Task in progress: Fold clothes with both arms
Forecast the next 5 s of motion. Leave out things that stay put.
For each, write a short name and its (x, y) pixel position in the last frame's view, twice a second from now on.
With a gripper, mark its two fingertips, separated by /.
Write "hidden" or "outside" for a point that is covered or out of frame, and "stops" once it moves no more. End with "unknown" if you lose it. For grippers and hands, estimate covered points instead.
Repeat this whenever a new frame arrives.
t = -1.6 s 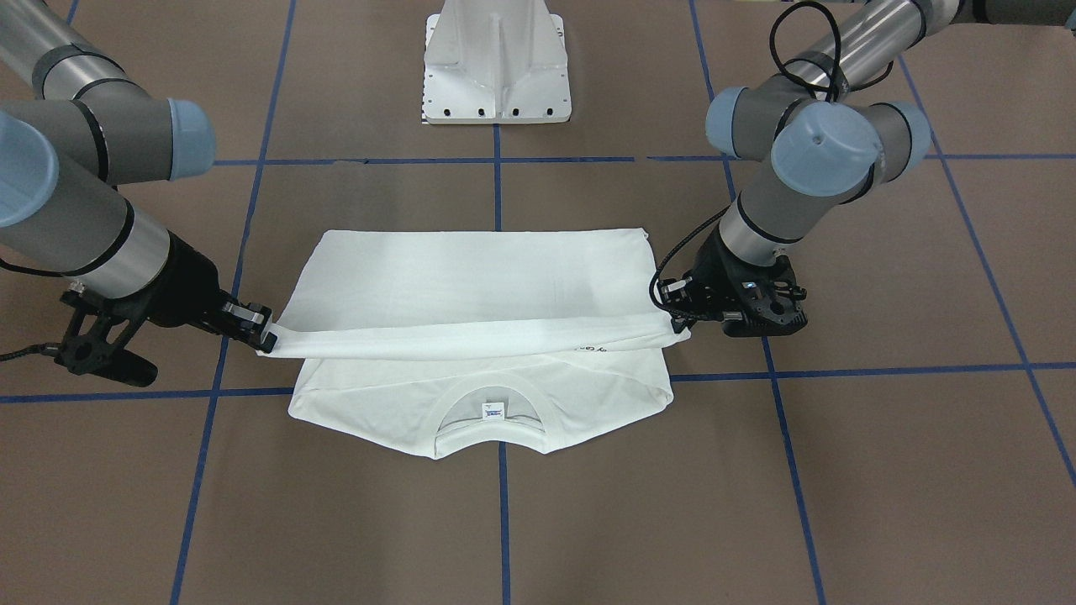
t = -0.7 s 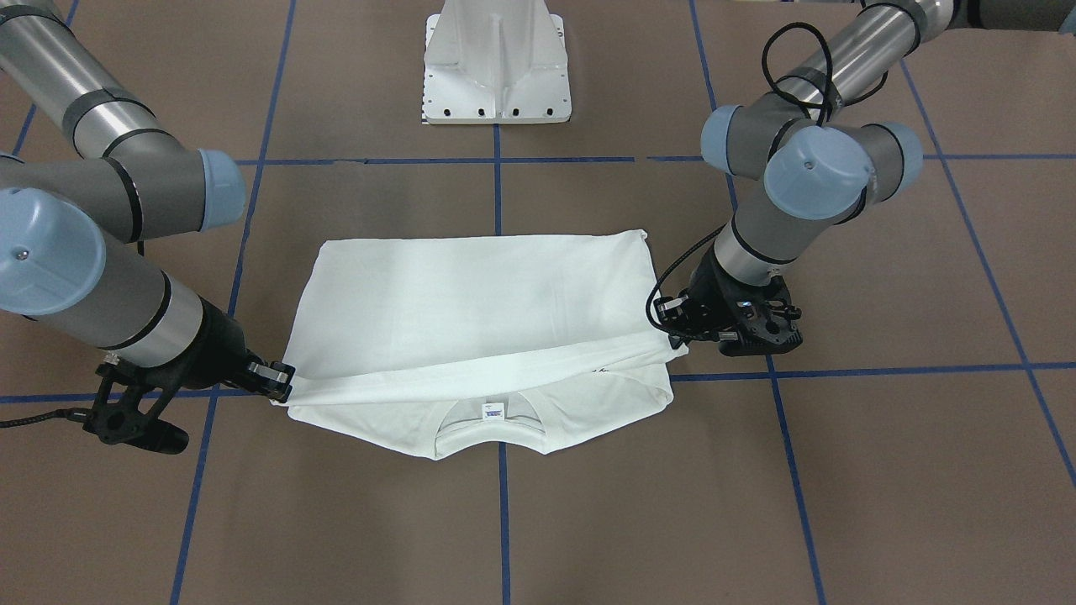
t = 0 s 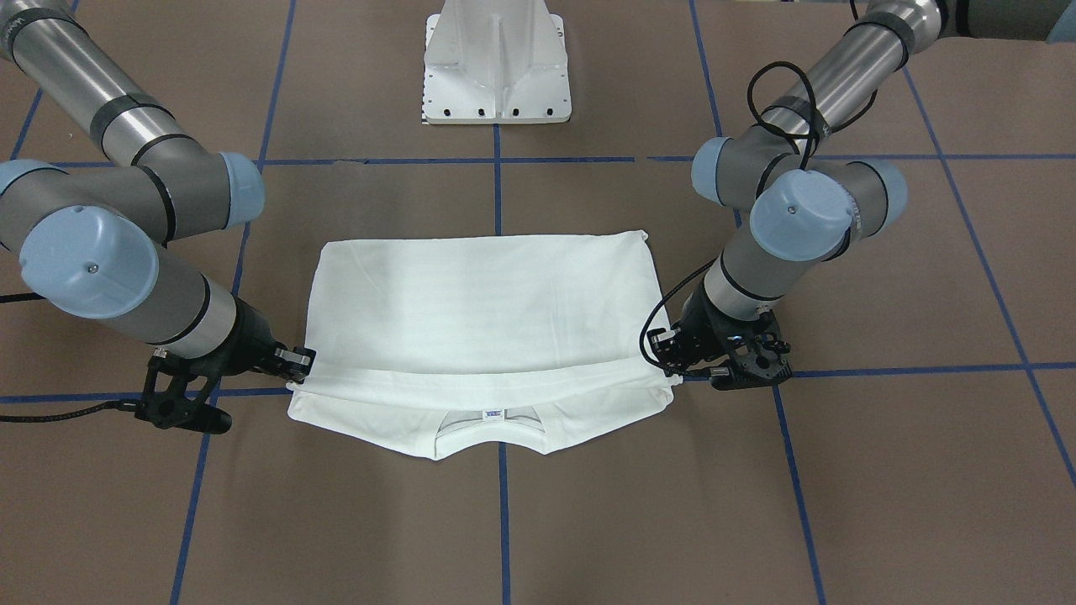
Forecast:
white T-shirt: (482, 338) (482, 338) (482, 338) (482, 338) (482, 338) (472, 330) (449, 315) (429, 296) (414, 267) (399, 238) (390, 220)
robot's left gripper: (671, 370)/(665, 370) (707, 380)/(665, 384) (726, 373)/(667, 379) (723, 366)/(664, 372) (720, 363)/(661, 369) (719, 362)/(661, 369) (718, 362)/(659, 368) (716, 360)/(656, 366) (706, 354)/(646, 360) (682, 336)/(623, 339) (610, 245)/(556, 250)
robot's right gripper: (302, 376)/(299, 376) (317, 376)/(276, 371) (309, 321)/(249, 318) (344, 264)/(288, 259) (359, 253)/(305, 248) (348, 254)/(324, 251) (322, 249)/(321, 249) (299, 182)/(298, 182) (320, 107)/(318, 107) (321, 86)/(317, 86) (357, 114)/(315, 110)

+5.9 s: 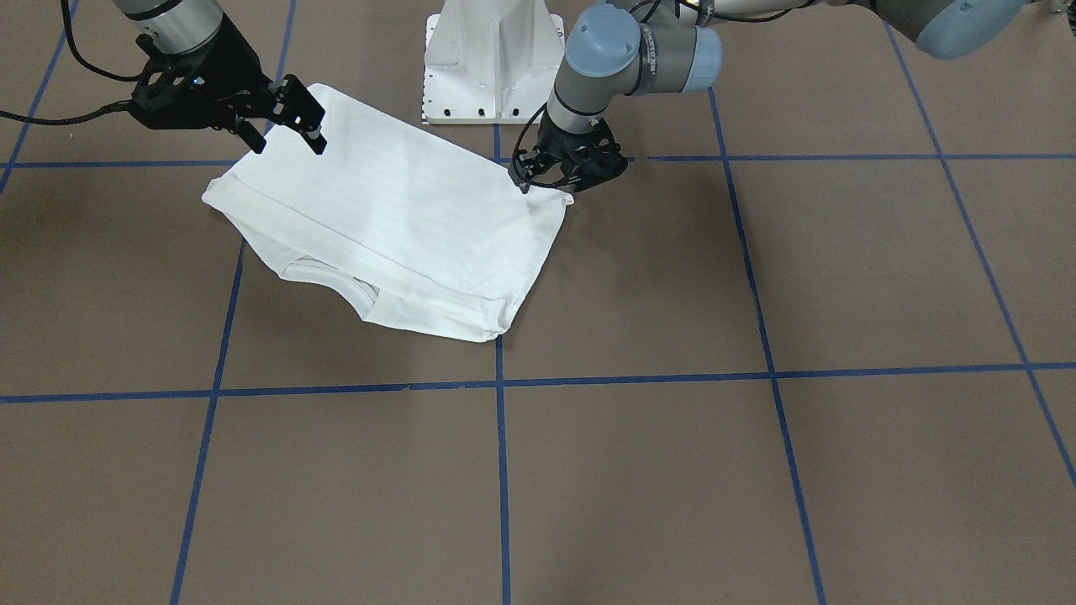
white T-shirt: (390, 220) (394, 224) (398, 227) (406, 239) (432, 285) (458, 332) (467, 349) (473, 363) (479, 376) stops
robot's left gripper: (563, 175)/(524, 189) (563, 187)/(537, 198) (547, 194)/(546, 194) (554, 228)/(553, 228) (553, 309)/(553, 309) (592, 413)/(592, 413) (580, 475)/(580, 475) (591, 496)/(581, 498) (643, 476)/(588, 482) (699, 385)/(640, 386) (679, 266)/(620, 262)
robot's right gripper: (321, 151)/(265, 151) (318, 153)/(262, 152) (315, 156)/(259, 154) (312, 159)/(256, 157) (304, 163)/(248, 161) (306, 165)/(250, 162) (304, 174)/(248, 170) (303, 181)/(247, 177) (325, 207)/(265, 207) (371, 236)/(304, 239) (407, 286)/(341, 291)

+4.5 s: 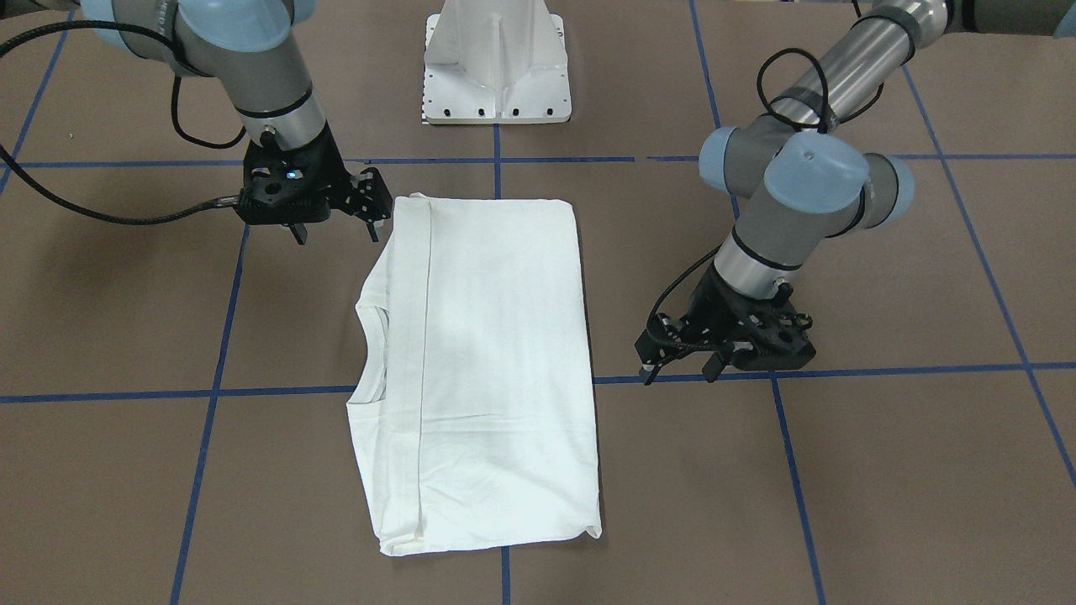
robot's left gripper: (700, 380)/(641, 382) (677, 262)/(618, 258) (658, 233)/(600, 228) (654, 231)/(597, 226) (647, 228)/(589, 222) (639, 224)/(582, 218) stops
robot's right gripper: (373, 238)/(306, 241) (409, 288)/(343, 293) (429, 325)/(365, 329) (440, 328)/(380, 332) (429, 325)/(370, 328) (422, 321)/(362, 324) (428, 321)/(368, 324) (427, 320)/(367, 323) (424, 319)/(365, 322) (418, 322)/(359, 324) (415, 325)/(355, 327)

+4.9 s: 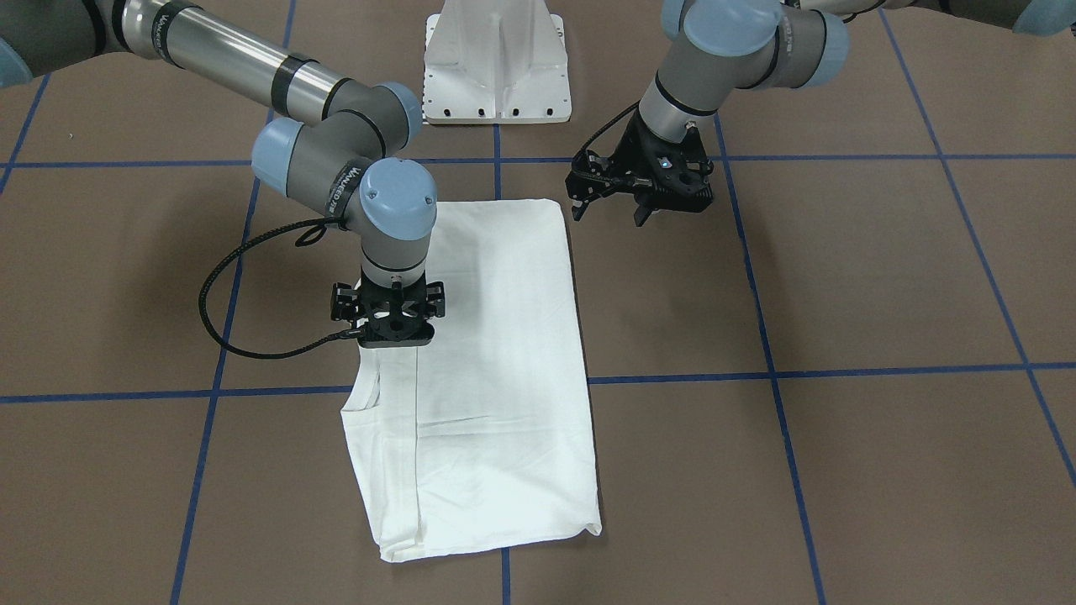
robot's left gripper: (633, 223)/(576, 217) (632, 222)/(575, 216) (630, 221)/(573, 215) (628, 220)/(572, 214) (622, 217)/(566, 211) (620, 216)/(563, 210) (619, 215)/(562, 208) (619, 213)/(563, 207) (617, 211)/(561, 205) (610, 206)/(555, 201) (581, 189)/(531, 190)
robot's right gripper: (415, 325)/(356, 327) (411, 327)/(351, 329) (405, 328)/(345, 329) (381, 331)/(319, 332) (336, 326)/(271, 329) (334, 312)/(268, 318) (370, 286)/(308, 294) (389, 263)/(331, 270) (362, 244)/(303, 248) (345, 216)/(284, 218) (375, 213)/(315, 218)

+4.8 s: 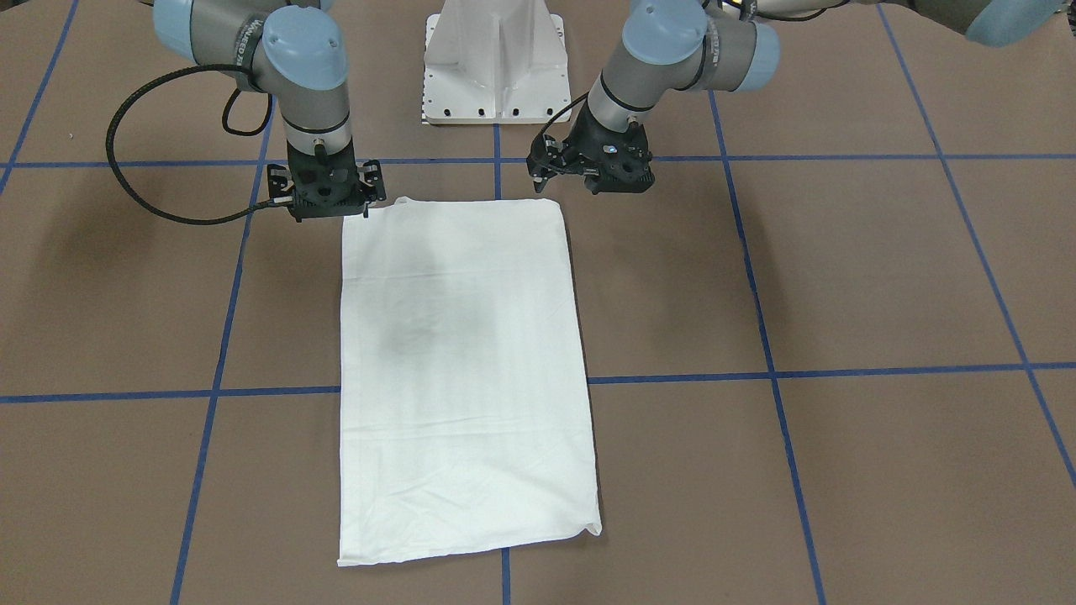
robot's left gripper: (590, 191)/(538, 189) (572, 201)/(524, 205) (565, 208)/(524, 213) (557, 211)/(530, 215) (542, 213)/(540, 213) stops
robot's right gripper: (362, 214)/(301, 218) (386, 204)/(325, 211) (388, 200)/(327, 208) (388, 199)/(326, 206) (390, 198)/(328, 203) (404, 192)/(346, 186) (426, 202)/(375, 185) (426, 216)/(378, 195) (431, 229)/(384, 209) stops

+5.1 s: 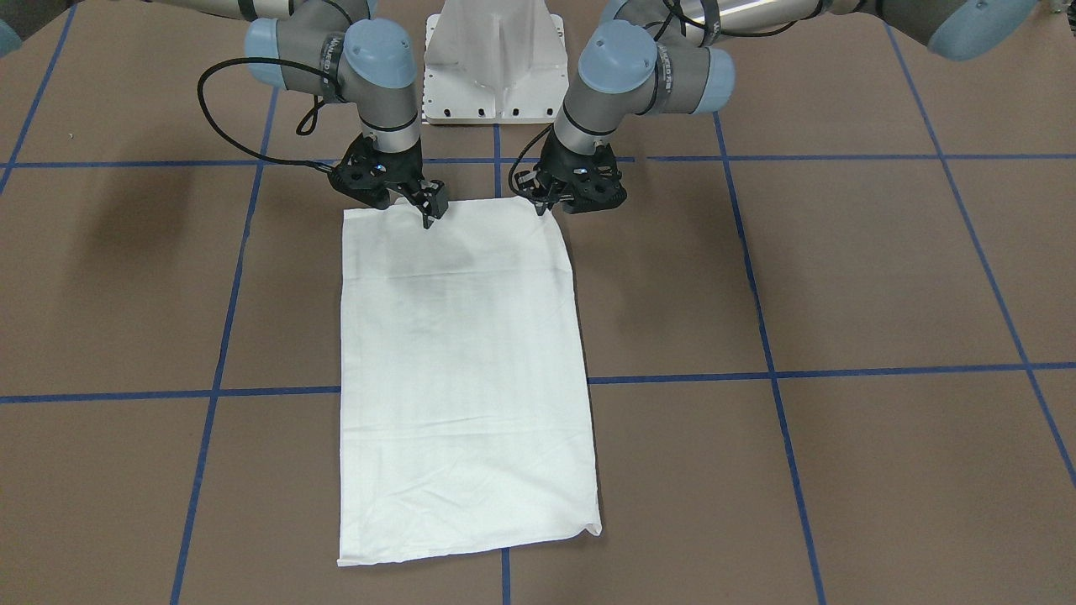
white T-shirt: (464, 380) (464, 380) (464, 380) (462, 378) (458, 375) (455, 372) (456, 349) (460, 313) (474, 249) (481, 227) (481, 243)
robot's left gripper: (541, 211)/(539, 211) (541, 212)/(540, 212) (541, 212)/(539, 212) (541, 212)/(540, 212) (542, 213)/(540, 213) (542, 213)/(540, 213) (543, 201)/(542, 201) (549, 156)/(547, 156) (562, 92)/(561, 92) (560, 61)/(559, 61) (559, 128)/(558, 128)
robot's right gripper: (425, 225)/(380, 204) (425, 220)/(380, 199) (423, 219)/(379, 198) (423, 219)/(381, 198) (419, 212)/(399, 203) (414, 205)/(411, 203) (418, 194)/(414, 192) (433, 147)/(429, 146) (448, 80)/(444, 79) (446, 73)/(442, 72) (430, 132)/(426, 131)

